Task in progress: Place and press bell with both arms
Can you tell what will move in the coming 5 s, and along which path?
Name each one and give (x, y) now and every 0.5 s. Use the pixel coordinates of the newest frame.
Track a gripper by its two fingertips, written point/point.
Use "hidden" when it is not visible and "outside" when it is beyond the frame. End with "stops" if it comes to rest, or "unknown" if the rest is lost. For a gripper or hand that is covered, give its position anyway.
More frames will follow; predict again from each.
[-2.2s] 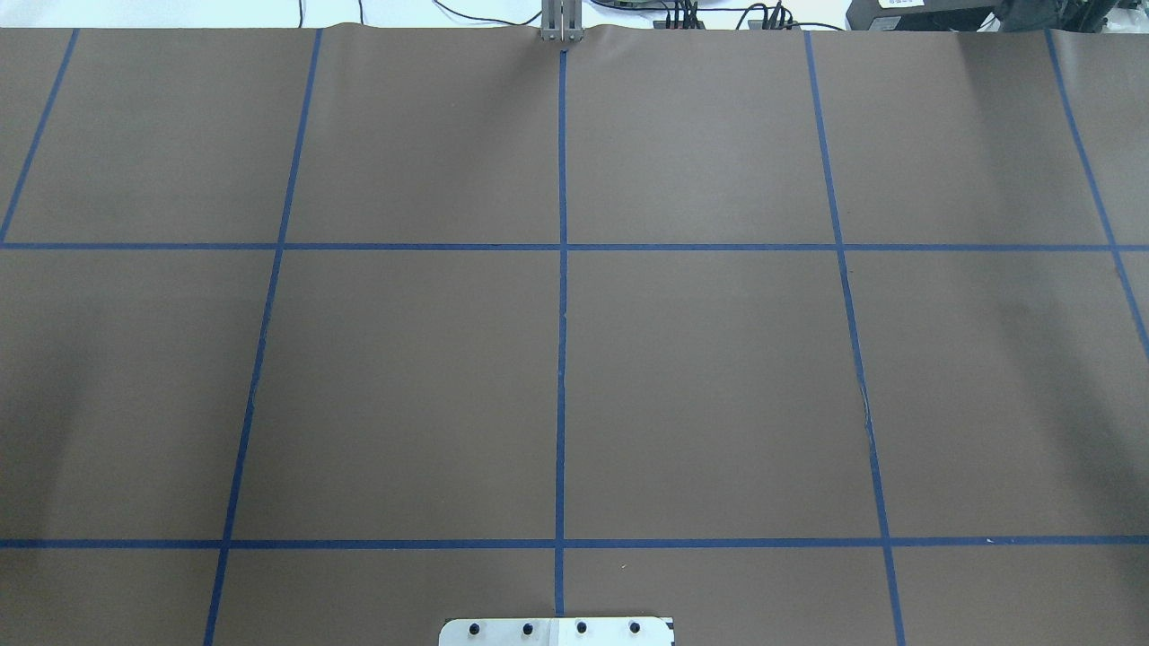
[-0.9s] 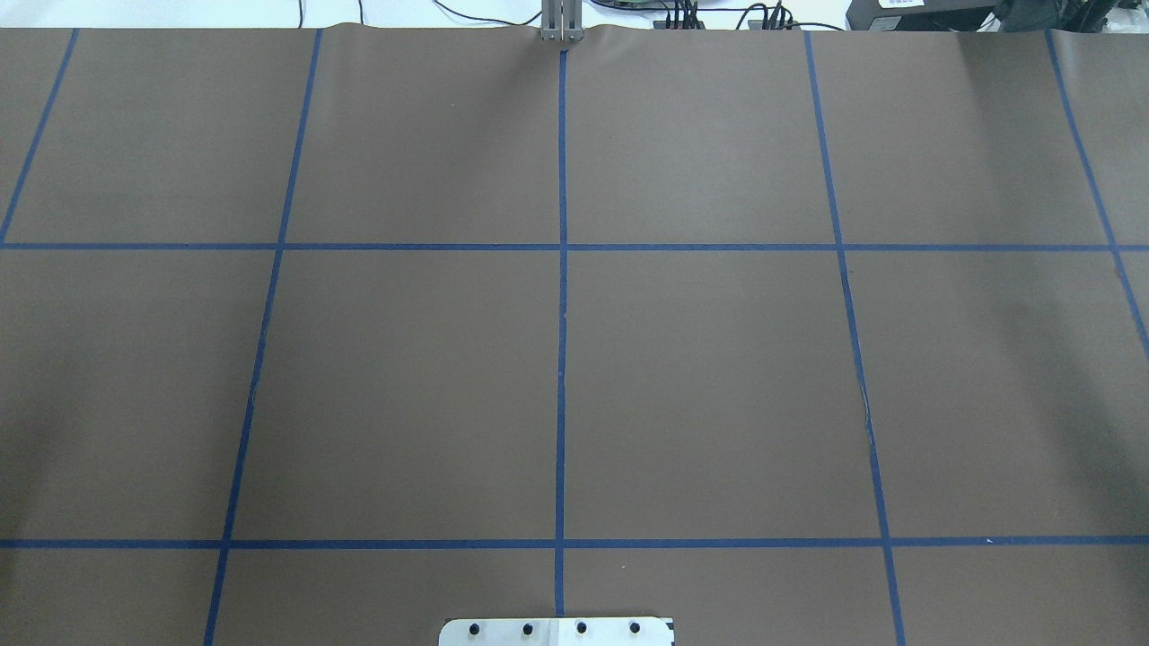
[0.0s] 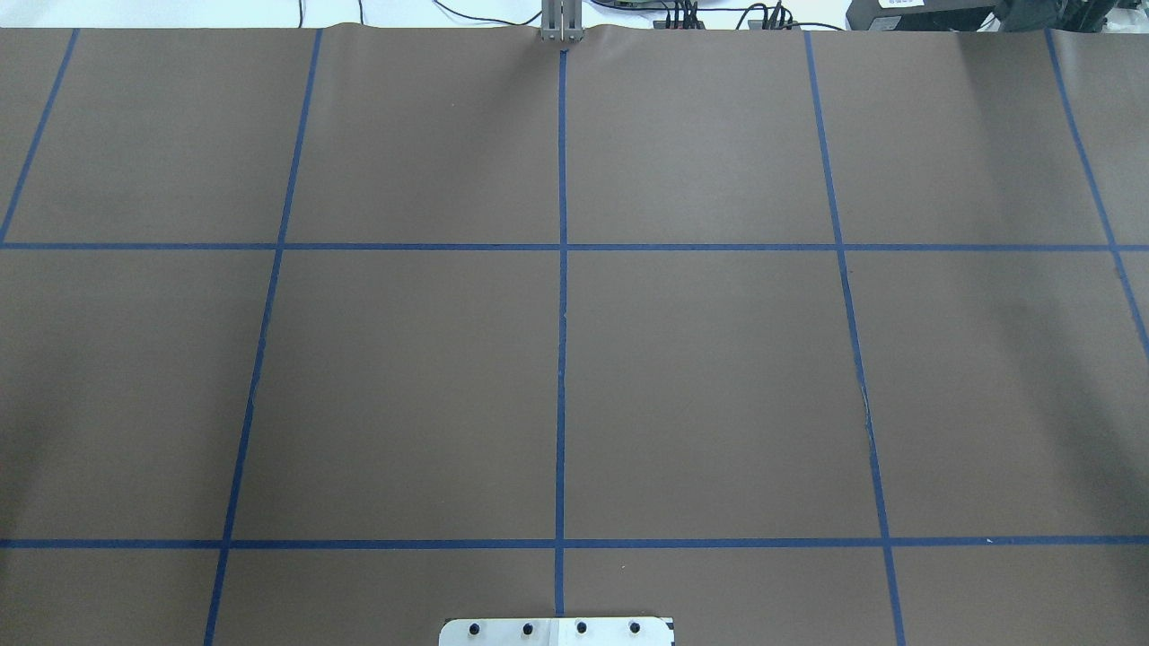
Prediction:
light blue bell: hidden hidden hidden hidden hidden (69, 405) (199, 334) (329, 263) (472, 291) hidden hidden
robot's left gripper: outside outside outside outside outside (48, 387)/(88, 397) (154, 297)/(201, 304) (303, 264)/(356, 271) (466, 283)/(516, 284) (531, 338)/(577, 334) (544, 359)/(589, 355)

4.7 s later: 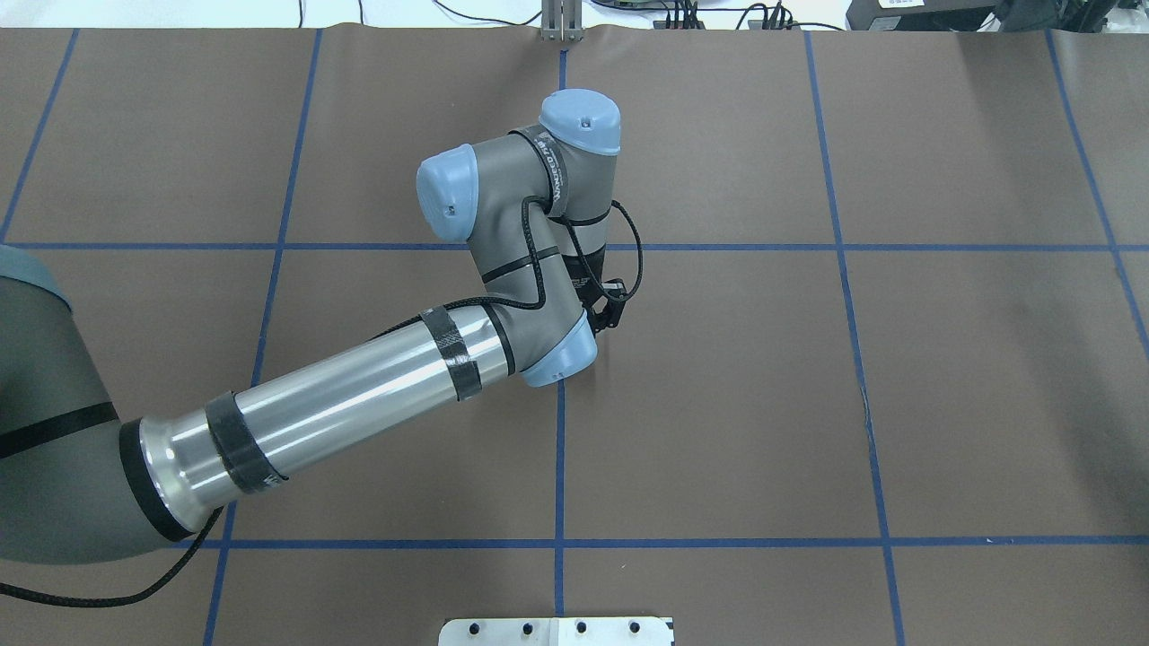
robot's left gripper: (539, 352)/(585, 348) (543, 359)/(589, 355) (544, 358)/(590, 354) (537, 348)/(592, 343) (502, 285)/(562, 276) (360, 267)/(422, 262) (224, 275)/(286, 277) (139, 277)/(200, 286) (113, 279)/(174, 291) (105, 279)/(166, 292) (101, 280)/(163, 294)
robot's right gripper: outside outside outside outside outside (1023, 237)/(1085, 232) (815, 265)/(881, 277) (658, 317)/(699, 329) (607, 335)/(607, 335) (574, 338)/(574, 338) (562, 344)/(562, 344)

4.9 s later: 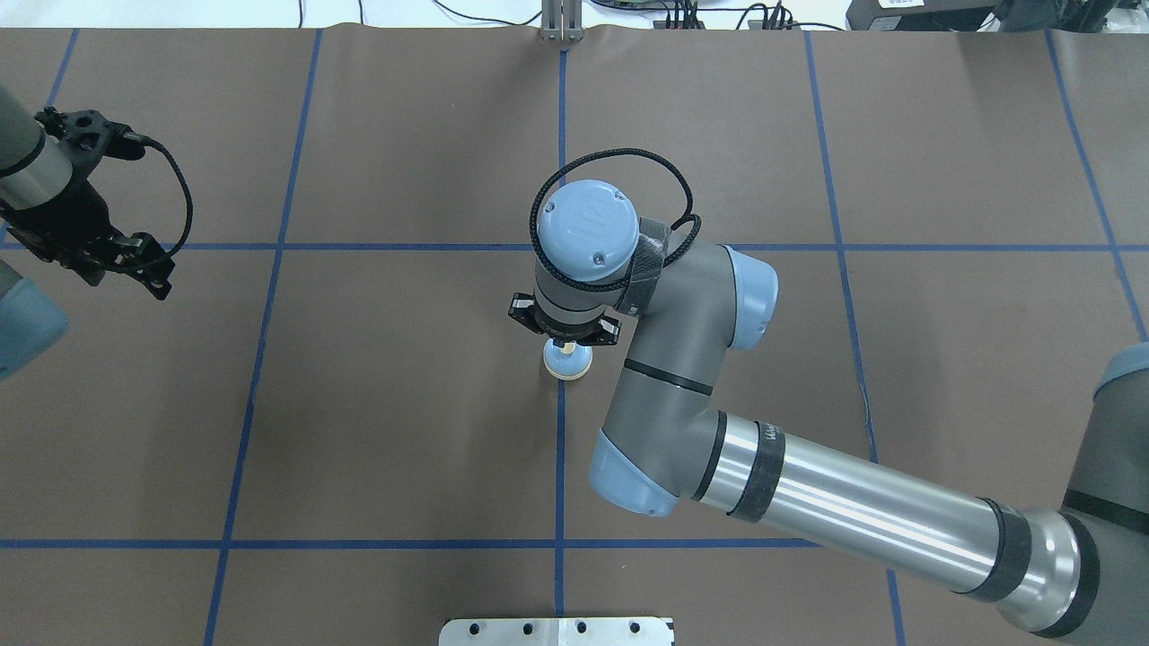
robot's left gripper: (102, 280)/(164, 293) (101, 281)/(163, 294) (101, 281)/(163, 294) (99, 280)/(163, 293) (96, 282)/(160, 295) (83, 275)/(154, 289) (21, 257)/(94, 272) outside outside outside outside
robot's right gripper: (562, 341)/(562, 341) (564, 351)/(564, 351) (568, 352)/(568, 352) (571, 353)/(571, 353) (579, 340)/(579, 340) (724, 299)/(724, 299) (945, 253)/(945, 253) outside outside outside outside

